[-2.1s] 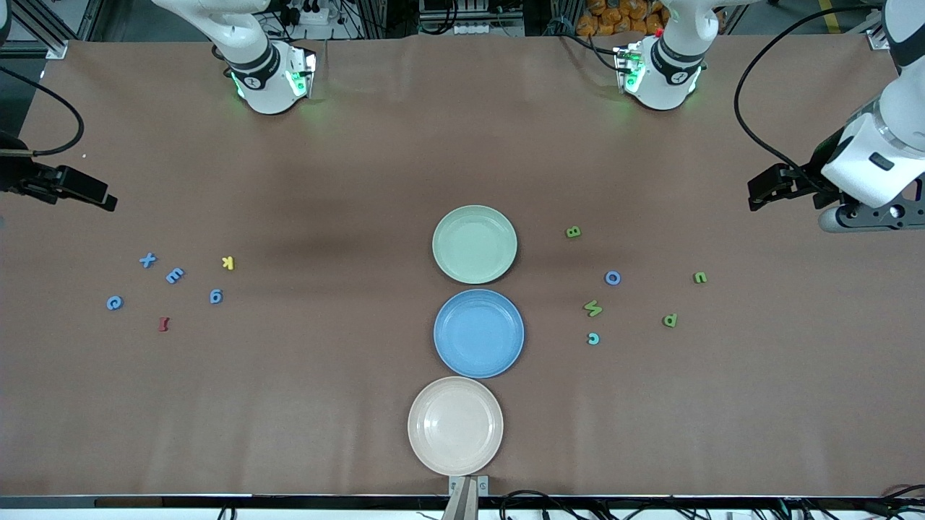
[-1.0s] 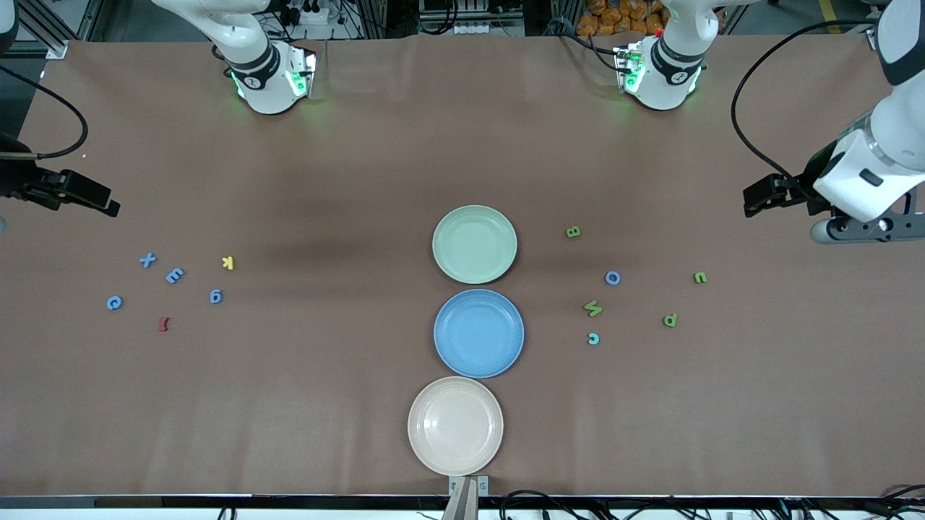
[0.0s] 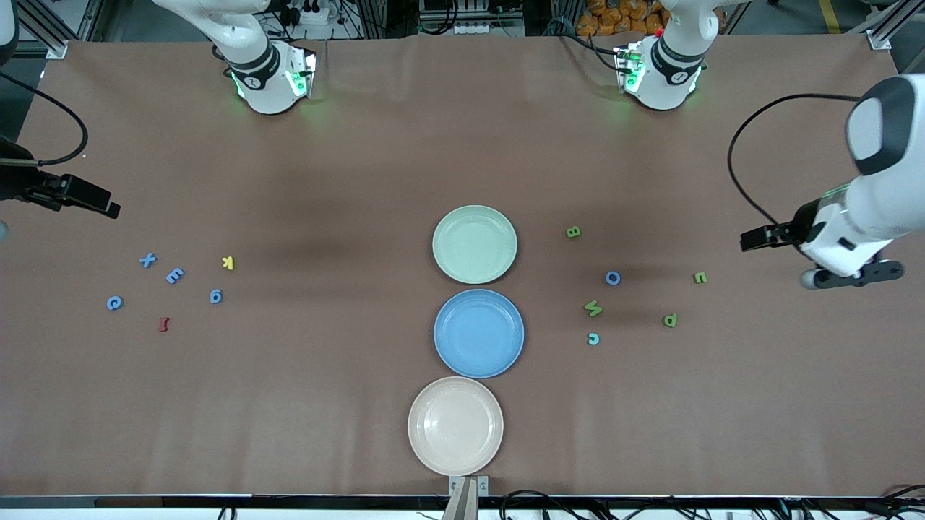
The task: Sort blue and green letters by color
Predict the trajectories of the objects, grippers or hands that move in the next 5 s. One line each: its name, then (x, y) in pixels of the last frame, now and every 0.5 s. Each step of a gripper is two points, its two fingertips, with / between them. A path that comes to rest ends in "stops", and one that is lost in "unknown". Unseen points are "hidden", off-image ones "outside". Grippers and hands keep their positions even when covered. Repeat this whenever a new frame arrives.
robot's left gripper: (744, 248)/(792, 241) (701, 267)/(745, 264) (693, 291)/(736, 291) (682, 303)/(724, 304) (664, 313)/(704, 315) (663, 326)/(702, 329) (658, 321)/(697, 325) (656, 319)/(695, 323) (662, 321)/(688, 321) (664, 322)/(675, 321) (661, 328)/(672, 327)
robot's right gripper: (65, 206)/(117, 213) (91, 221)/(137, 230) (145, 255)/(184, 261) (178, 280)/(214, 279) (189, 292)/(224, 291) (201, 297)/(233, 297) (209, 298)/(221, 298) (205, 296)/(215, 296) (203, 300)/(213, 300) (238, 315)/(247, 316) (306, 319)/(315, 322)

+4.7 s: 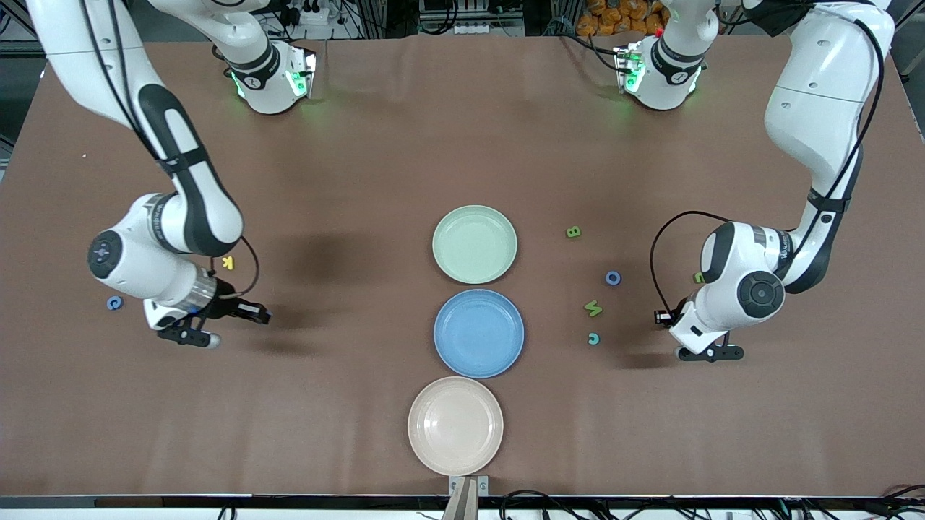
robot's left gripper: (665, 323)/(676, 323) (645, 323)/(656, 321) (601, 300)/(612, 297) (547, 274)/(558, 270) (514, 259)/(524, 254) (482, 248)/(494, 243) (496, 274)/(528, 257) (595, 321)/(624, 295) (595, 327)/(619, 299) (583, 324)/(606, 296) (580, 321)/(603, 293)
robot's right gripper: (258, 318)/(267, 320) (332, 314)/(341, 317) (412, 316)/(421, 319) (454, 321)/(464, 323) (444, 311)/(475, 313) (343, 325)/(383, 327) (253, 330)/(291, 339) (171, 294)/(203, 312) (145, 268)/(171, 290) (150, 263)/(174, 285) (162, 267)/(180, 284)

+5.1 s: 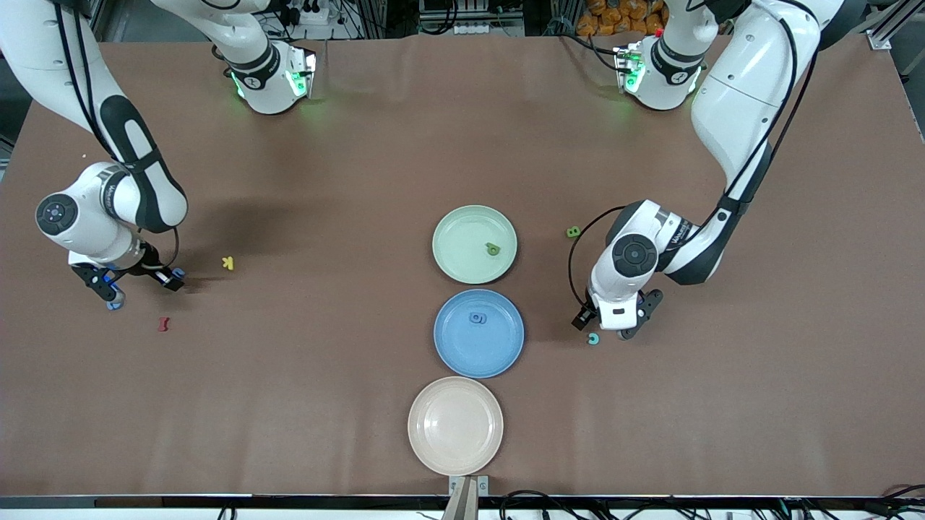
blue letter E: (175, 274) (190, 282) (218, 301) (257, 308) hidden hidden (462, 332) stops
robot's left gripper: (581, 321)/(601, 296) (587, 317)/(596, 305) (583, 317)/(591, 306) (550, 297)/(559, 286) (493, 260)/(502, 250) (465, 238)/(480, 224) (489, 256)/(514, 230) (558, 293)/(584, 266) (595, 281)/(623, 258) (644, 285)/(680, 271) (661, 282)/(698, 272)
robot's right gripper: (165, 271)/(178, 283) (181, 281)/(188, 288) (206, 305)/(214, 311) (280, 317)/(290, 320) (350, 328)/(360, 330) (420, 321)/(430, 322) (454, 329)/(465, 329) (431, 324)/(466, 327) (357, 338)/(393, 344) (247, 334)/(281, 343) (161, 301)/(191, 318)

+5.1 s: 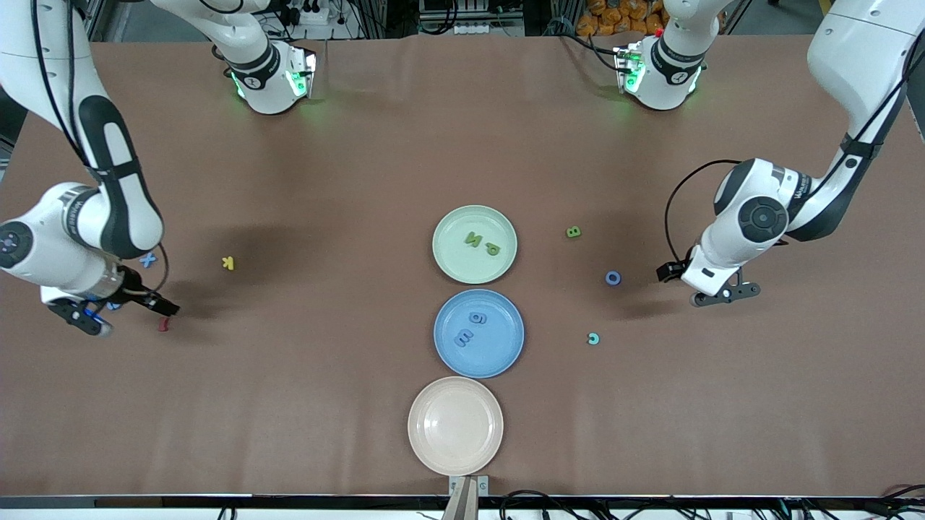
blue letter X: (147, 260) hidden hidden hidden (152, 268) (180, 297) (236, 322) (331, 329) (407, 324) (447, 321) (456, 323)
robot's left gripper: (667, 280)/(704, 272) (679, 273)/(717, 269) (682, 276)/(720, 275) (681, 277)/(718, 276) (684, 278)/(715, 276) (694, 280)/(705, 279) (682, 285)/(693, 283) (634, 281)/(644, 278) (564, 262)/(573, 258) (506, 237)/(516, 234) (487, 239)/(512, 230)
robot's right gripper: (145, 291)/(174, 309) (123, 259)/(148, 281) (130, 246)/(153, 267) (140, 249)/(153, 260) (148, 262)/(156, 268) (169, 292)/(179, 296) (234, 316)/(245, 319) (326, 325)/(337, 325) (399, 322)/(411, 321) (448, 319)/(459, 316) (457, 317)/(474, 313)

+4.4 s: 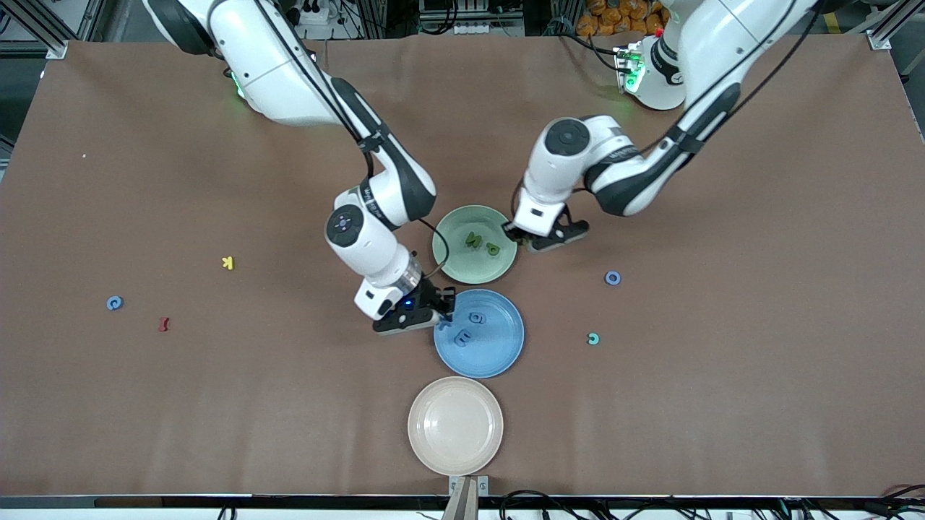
blue letter X: (445, 321) (454, 323) (463, 325) stops
green letter B: hidden hidden hidden hidden (572, 231) (572, 231) (572, 231) (572, 231) (572, 231) (572, 235) (550, 238)
robot's left gripper: (518, 242)/(527, 238) (488, 237)/(508, 230) (501, 246)/(535, 231) (533, 248)/(566, 234) (552, 241)/(584, 227) (555, 234)/(588, 222) (561, 237)/(593, 226) (561, 237)/(593, 226) (566, 238)/(584, 232) (568, 239)/(580, 235) (546, 250)/(557, 245)
robot's right gripper: (439, 320)/(451, 318) (460, 317)/(472, 314) (436, 324)/(471, 314) (357, 355)/(394, 349) (231, 348)/(270, 342) (146, 331)/(188, 327) (91, 307)/(132, 305) (91, 295)/(130, 294) (92, 294)/(131, 295) (98, 296)/(133, 298) (97, 298)/(126, 300)

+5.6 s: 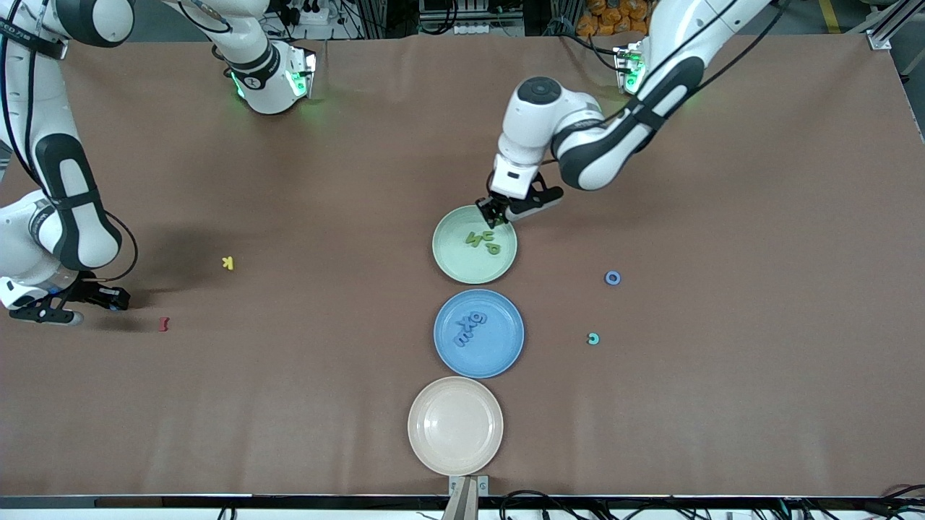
robot's left gripper: (490, 226)/(502, 221) (492, 244)/(523, 227) (594, 326)/(617, 297) (624, 339)/(650, 311) (641, 337)/(671, 312) (654, 329)/(688, 311) (680, 300)/(719, 287) (717, 272)/(759, 259) (751, 242)/(798, 230) (780, 211)/(834, 203) (794, 209)/(853, 204)
robot's right gripper: (109, 304)/(126, 306) (109, 307)/(124, 307) (139, 328)/(153, 329) (228, 344)/(241, 349) (322, 346)/(335, 352) (401, 340)/(415, 343) (445, 326)/(460, 328) (453, 318)/(482, 323) (400, 334)/(436, 341) (320, 360)/(357, 364) (225, 367)/(265, 365)

